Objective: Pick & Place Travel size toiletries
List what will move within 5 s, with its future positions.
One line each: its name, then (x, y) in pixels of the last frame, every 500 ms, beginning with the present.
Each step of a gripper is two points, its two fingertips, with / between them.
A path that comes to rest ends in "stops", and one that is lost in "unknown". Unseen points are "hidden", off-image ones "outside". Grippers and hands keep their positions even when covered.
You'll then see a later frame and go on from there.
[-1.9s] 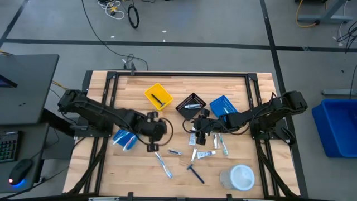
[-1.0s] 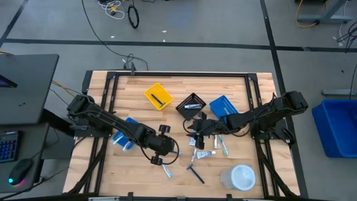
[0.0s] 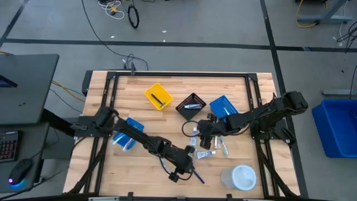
robot's left gripper: (194, 170)/(192, 174) (198, 173)/(196, 178) (195, 172)/(194, 175) (188, 166)/(186, 172) (185, 165)/(184, 168) (180, 156)/(180, 158) (172, 131)/(172, 133) (169, 102)/(170, 103) (167, 93)/(167, 94) (165, 96)/(165, 97) (164, 92)/(164, 97)
robot's right gripper: (198, 136)/(200, 129) (203, 138)/(204, 134) (203, 139)/(204, 136) (203, 140)/(204, 137) (202, 140)/(204, 137) (202, 140)/(204, 137) (203, 140)/(204, 137) (202, 140)/(204, 137) (198, 138)/(200, 136) (193, 128)/(194, 125) (193, 128)/(195, 122)

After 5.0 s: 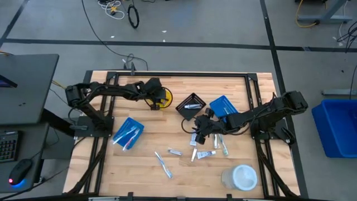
small toothpaste tube: hidden hidden hidden (201, 127) (199, 128) (195, 128) (191, 113) (189, 106) (189, 112) stops
robot's left gripper: (164, 92)/(164, 97) (172, 99)/(172, 104) (171, 122)/(170, 126) (172, 127)/(171, 131) (176, 127)/(176, 131) (176, 128)/(175, 131) (176, 127)/(176, 131) (176, 127)/(176, 131) (176, 127)/(176, 131) (173, 144)/(171, 148) (173, 150)/(171, 157)
robot's right gripper: (193, 128)/(195, 122) (194, 132)/(196, 124) (197, 133)/(199, 126) (202, 131)/(205, 126) (204, 135)/(206, 131) (203, 134)/(203, 133) (194, 118)/(194, 116) (195, 109)/(196, 107) (194, 110)/(195, 103) (187, 123)/(188, 116) (186, 126)/(187, 120)

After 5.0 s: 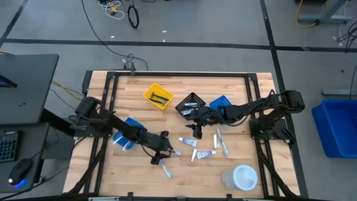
silver nail clipper: (175, 152) (173, 149) (172, 143) (172, 134) (172, 125) (174, 121) (176, 122) (178, 122) hidden hidden hidden
robot's left gripper: (173, 150)/(171, 157) (175, 152)/(174, 156) (167, 137)/(166, 139) (163, 122)/(163, 124) (167, 120)/(167, 122) (174, 120)/(174, 122) (173, 119)/(173, 122) (170, 118)/(170, 124) (164, 123)/(165, 129) (164, 125)/(165, 130) (165, 129)/(165, 135)
robot's right gripper: (186, 126)/(187, 120) (187, 131)/(187, 124) (186, 132)/(187, 126) (179, 128)/(179, 121) (175, 128)/(175, 119) (175, 126)/(175, 120) (175, 123)/(175, 120) (183, 122)/(183, 120) (207, 107)/(208, 105) (220, 110)/(222, 109) (222, 113)/(225, 111)

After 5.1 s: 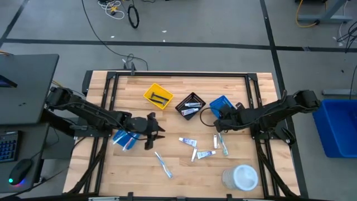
wrapped toothbrush: (163, 165) (163, 165) (164, 164) (165, 163) (167, 156) (160, 136) (146, 119) (130, 122) (123, 130) (123, 135) (123, 135)
robot's left gripper: (165, 131)/(165, 137) (160, 149)/(158, 155) (162, 158)/(159, 164) (162, 157)/(159, 163) (164, 154)/(163, 155) (156, 133)/(155, 134) (139, 118)/(139, 119) (121, 113)/(122, 114) (121, 134)/(121, 136) (121, 134)/(123, 136) (136, 128)/(137, 133)
robot's right gripper: (221, 114)/(225, 110) (211, 108)/(217, 103) (206, 108)/(211, 103) (204, 106)/(209, 101) (203, 106)/(207, 101) (202, 106)/(206, 102) (201, 108)/(206, 103) stops

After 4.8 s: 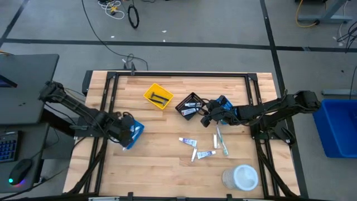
small toothpaste tube: (189, 141) (189, 141) (189, 141) (189, 141) (189, 141) (189, 142) (189, 140) (189, 137) (190, 127) (189, 112) (189, 108)
robot's left gripper: (130, 129)/(132, 133) (150, 126)/(151, 132) (165, 135)/(165, 141) (176, 140)/(176, 146) (180, 138)/(179, 143) (181, 138)/(180, 143) (181, 139)/(181, 143) (182, 135)/(182, 137) (184, 126)/(184, 128) (181, 111)/(182, 113) (181, 105)/(182, 108)
robot's right gripper: (201, 108)/(204, 104) (198, 111)/(202, 105) (197, 113)/(200, 109) (198, 113)/(200, 109) (198, 113)/(200, 109) (198, 113)/(200, 109) (198, 113)/(200, 109) (197, 118)/(198, 114) (196, 121)/(199, 114) (197, 114)/(201, 108) (198, 113)/(201, 108)

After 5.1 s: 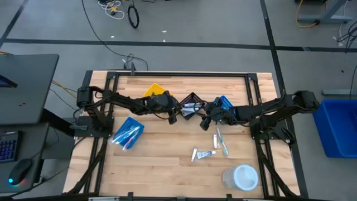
silver nail clipper: (194, 155) (194, 155) (194, 155) (194, 155) (194, 155) (193, 154) (199, 141) (206, 124) hidden hidden hidden
robot's left gripper: (181, 105)/(182, 109) (181, 108)/(182, 111) (183, 117)/(184, 120) stops
robot's right gripper: (198, 113)/(201, 108) (197, 118)/(200, 112) (197, 131)/(198, 125) (191, 148)/(190, 142) (192, 157)/(189, 150) (195, 156)/(192, 150) (194, 152)/(193, 150) (203, 128)/(202, 126) (224, 109)/(226, 108) (222, 109)/(226, 105) (209, 124)/(211, 119)

